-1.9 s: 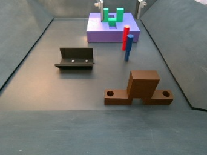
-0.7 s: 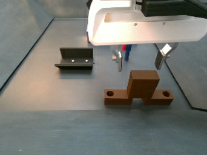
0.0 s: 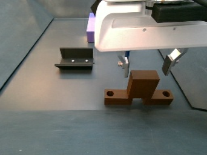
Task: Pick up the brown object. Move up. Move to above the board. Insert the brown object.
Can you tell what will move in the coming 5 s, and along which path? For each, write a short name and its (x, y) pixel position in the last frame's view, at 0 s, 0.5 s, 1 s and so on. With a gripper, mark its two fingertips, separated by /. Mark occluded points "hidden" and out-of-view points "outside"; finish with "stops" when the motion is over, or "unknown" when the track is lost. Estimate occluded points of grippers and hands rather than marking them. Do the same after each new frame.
brown T-shaped block: (140, 90) (140, 90) (140, 90) (140, 89) (142, 87) (144, 88) (149, 78) (159, 49) (169, 21) hidden hidden
gripper: (125, 74)/(162, 72) (125, 77)/(160, 76) (123, 85)/(156, 84) (129, 85)/(149, 85) (134, 83)/(149, 83) (134, 84)/(149, 84) (137, 84)/(152, 84) (141, 71)/(157, 71) (162, 4)/(187, 4) outside outside

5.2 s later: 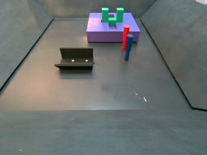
brown T-shaped block: hidden hidden hidden hidden hidden (114, 1) (113, 2) (113, 5) (114, 8) (113, 10) (112, 13)
gripper: outside outside outside outside outside outside outside outside outside (113, 5)/(113, 8) (111, 6)/(111, 8)

